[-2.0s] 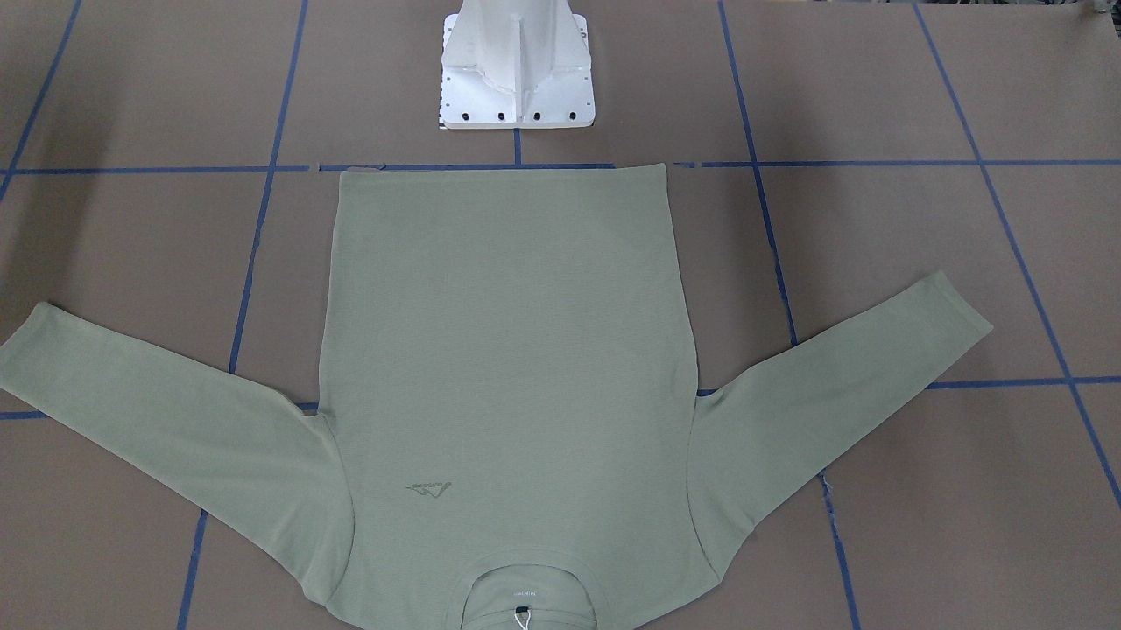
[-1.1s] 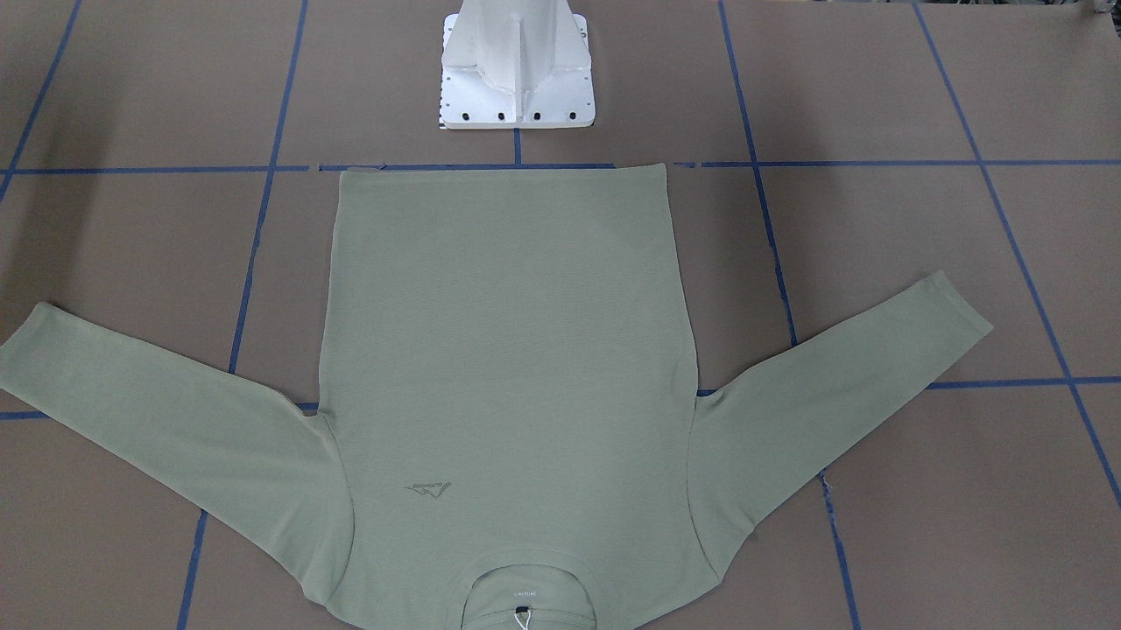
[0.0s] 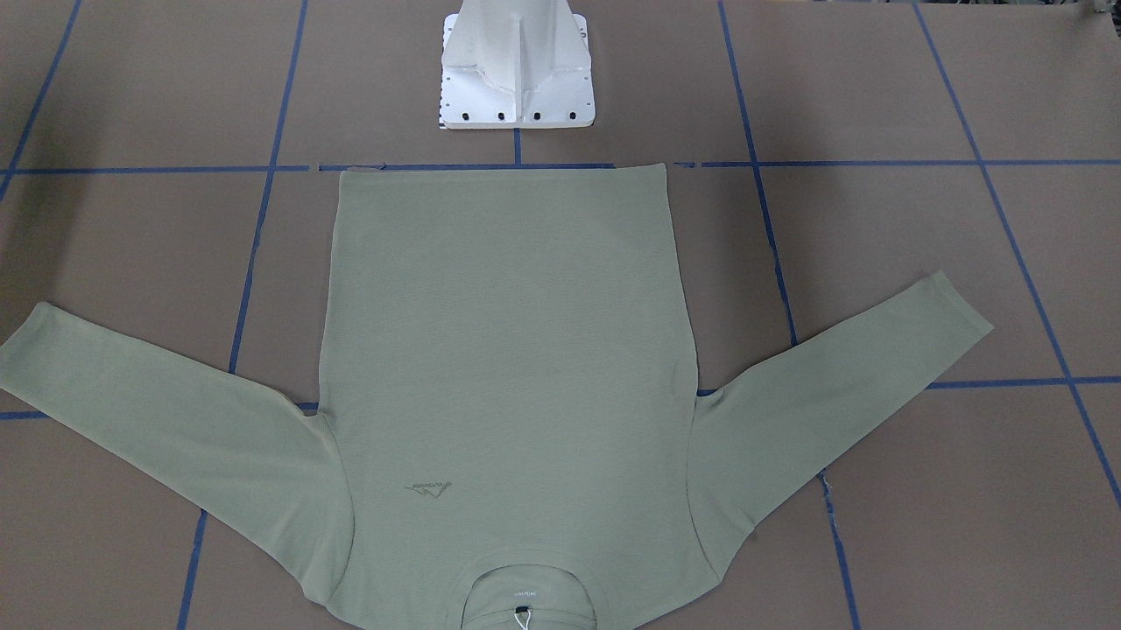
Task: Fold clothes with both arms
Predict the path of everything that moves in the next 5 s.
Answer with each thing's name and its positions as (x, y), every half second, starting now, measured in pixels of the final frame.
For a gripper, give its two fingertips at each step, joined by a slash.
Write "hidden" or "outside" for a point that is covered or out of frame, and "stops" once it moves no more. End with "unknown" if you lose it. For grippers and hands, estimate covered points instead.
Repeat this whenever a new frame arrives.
robot's right gripper: outside outside outside (1, 357)/outside (12, 362)/outside (17, 363)/outside (16, 363)/outside (12, 366)/outside (11, 373)/(10, 373) (32, 350)/(30, 350) (168, 349)/(166, 349)

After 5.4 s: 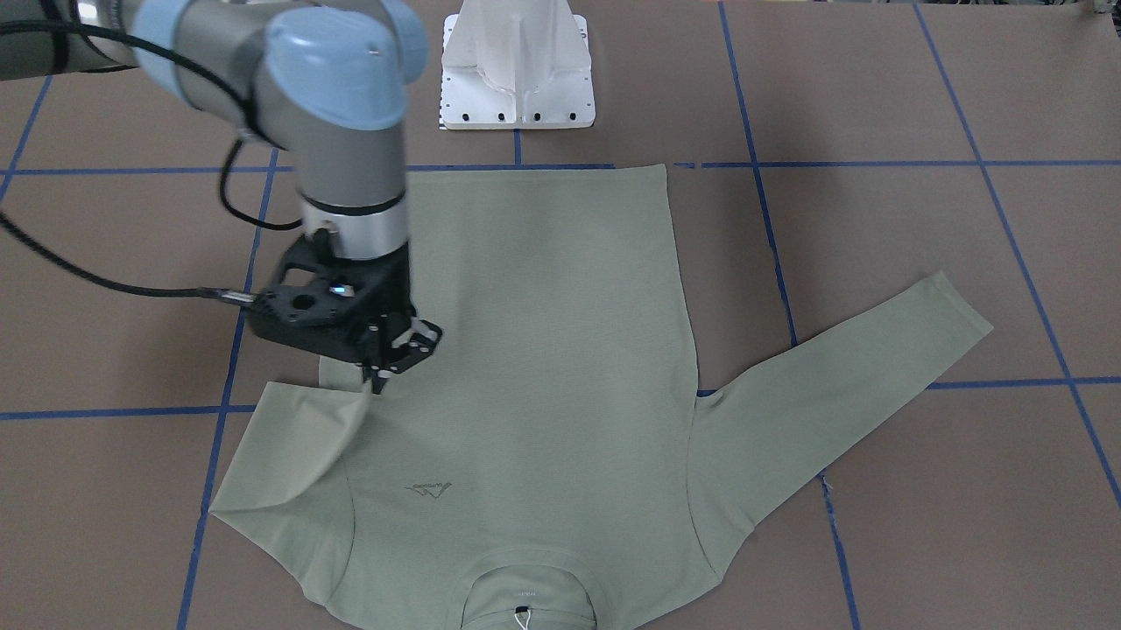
robot's left gripper: outside outside outside outside outside outside (1091, 240)/(1023, 205) (1007, 260)/(947, 232) (973, 285)/(919, 259) (963, 293)/(919, 271) (959, 293)/(923, 275)
robot's right gripper: (375, 387)/(373, 387) (557, 394)/(554, 393) (628, 387)/(626, 386) (658, 387)/(636, 381) (674, 399)/(600, 379) (501, 421)/(409, 412) (162, 377)/(61, 395) (62, 299)/outside (53, 288)/outside stops

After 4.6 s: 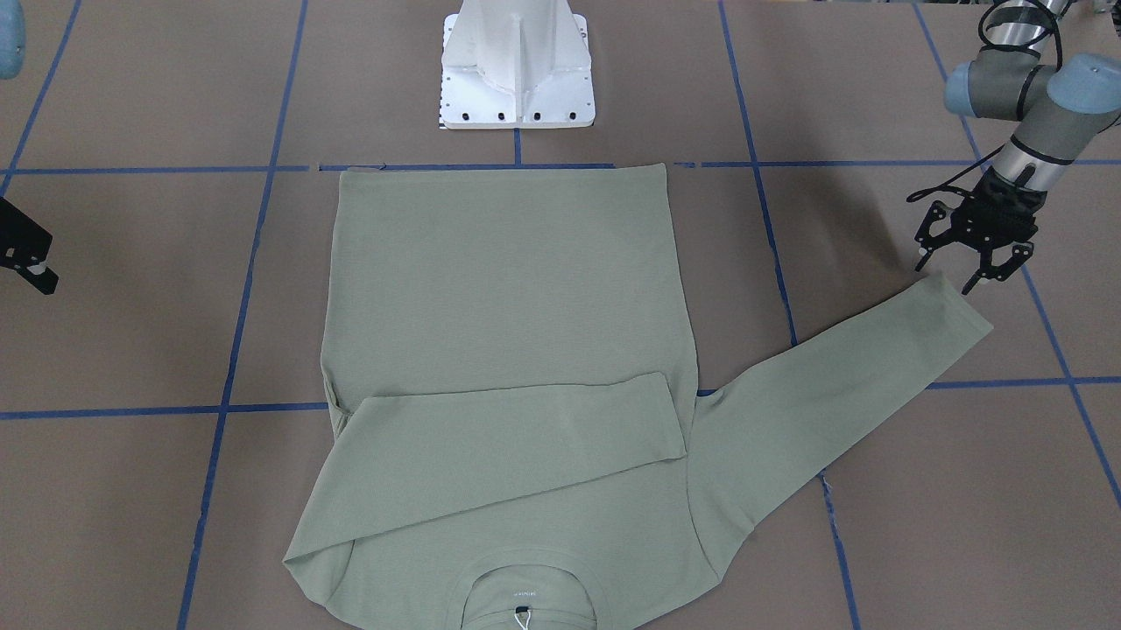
green long-sleeve shirt: (554, 418) (554, 418) (554, 418) (553, 418) (551, 418) (542, 420) (522, 423) (517, 423) stops
robot's left gripper: (962, 293)/(920, 272) (958, 293)/(924, 276) (956, 292)/(923, 276) (939, 287)/(933, 284) (930, 288)/(929, 287) (916, 353)/(914, 352) (737, 405)/(735, 404) (459, 357)/(457, 356) (415, 345)/(398, 334) (464, 342)/(402, 303) (648, 343)/(583, 301)
robot's right gripper: (52, 288)/outside (52, 290)/outside (52, 290)/outside (52, 290)/outside (52, 290)/outside (52, 290)/outside (52, 291)/outside (52, 290)/outside (53, 292)/outside (98, 296)/(7, 314) (305, 344)/(221, 355)

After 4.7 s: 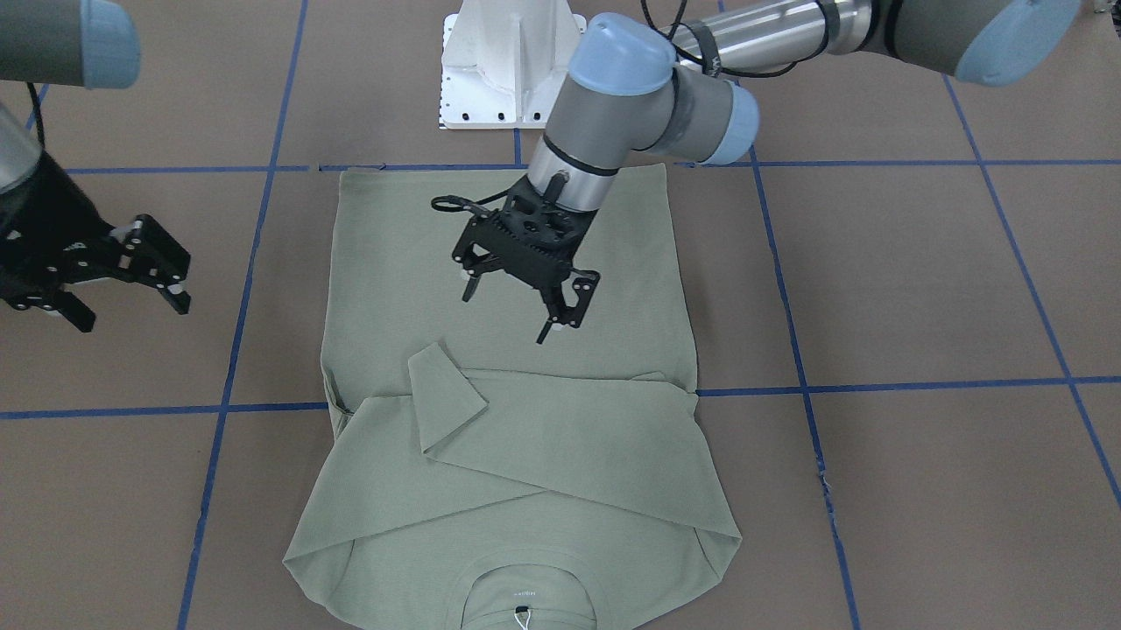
robot's left gripper: (532, 340)/(467, 301) (724, 353)/(660, 306) (785, 357)/(722, 307) stops
robot's right gripper: (172, 307)/(84, 324) (396, 370)/(316, 376) (507, 401)/(441, 400) (502, 406)/(454, 405) (489, 408)/(452, 408) (473, 408)/(472, 408) (476, 409)/(476, 409) (486, 412)/(471, 412) (489, 408)/(472, 408) (473, 405)/(473, 405) (397, 403)/(397, 403)

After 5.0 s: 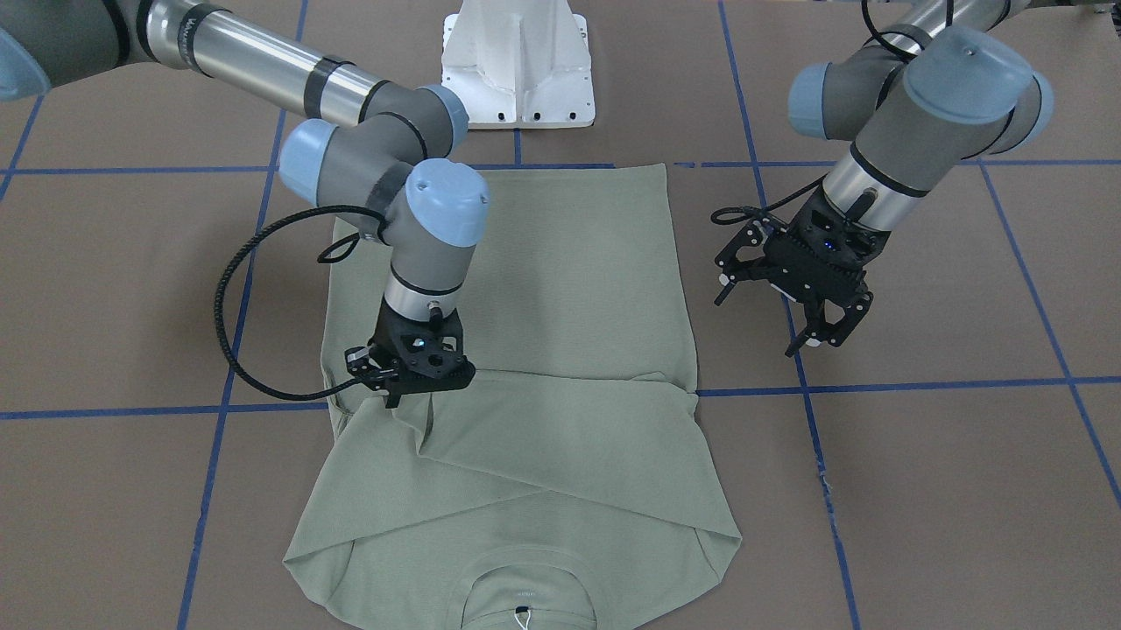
robot's left gripper: (786, 351)/(722, 304) (783, 350)/(719, 303) (781, 347)/(716, 301) (756, 297)/(691, 263) (686, 217)/(630, 198) (661, 176)/(626, 169) (664, 167)/(631, 163) (667, 170)/(635, 167) (667, 171)/(637, 168) (661, 172)/(637, 170) (656, 174)/(647, 173)
robot's right gripper: (397, 403)/(397, 403) (331, 415)/(331, 415) (360, 416)/(345, 418) (400, 347)/(335, 351) (388, 224)/(327, 220) (394, 166)/(342, 164) (388, 159)/(337, 159) stops

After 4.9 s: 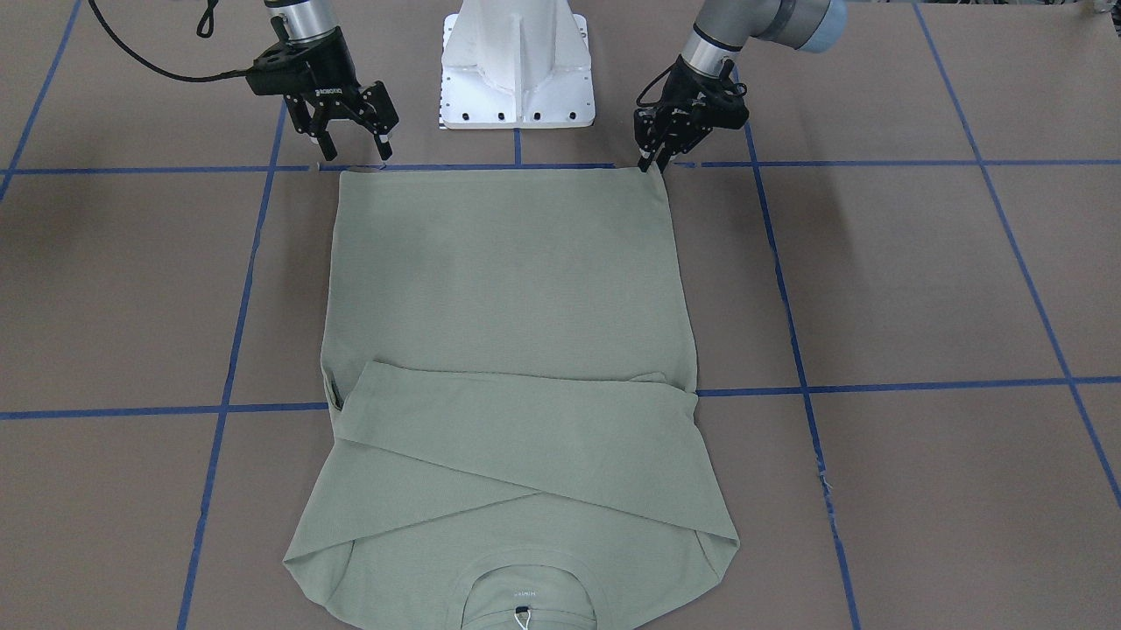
green long-sleeve shirt: (511, 422) (511, 422) (511, 421) (511, 419) (511, 418) (511, 418) (511, 417) (511, 416) (514, 385) (521, 300) (524, 328)
robot's left gripper: (655, 173)/(646, 173) (653, 173)/(652, 173) (651, 162)/(649, 162) (651, 155)/(649, 155) (652, 154)/(651, 154) (656, 153)/(654, 153) (656, 152)/(655, 152) (656, 152)/(655, 152) (675, 124)/(673, 124) (696, 9)/(694, 8) (675, 86)/(673, 85)
robot's right gripper: (387, 160)/(336, 160) (385, 161)/(335, 161) (369, 162)/(326, 160) (360, 170)/(326, 167) (359, 176)/(327, 173) (360, 177)/(332, 175) (364, 179)/(341, 177) (355, 180)/(353, 180) (345, 143)/(344, 143) (318, 51)/(316, 51) (332, 102)/(330, 102)

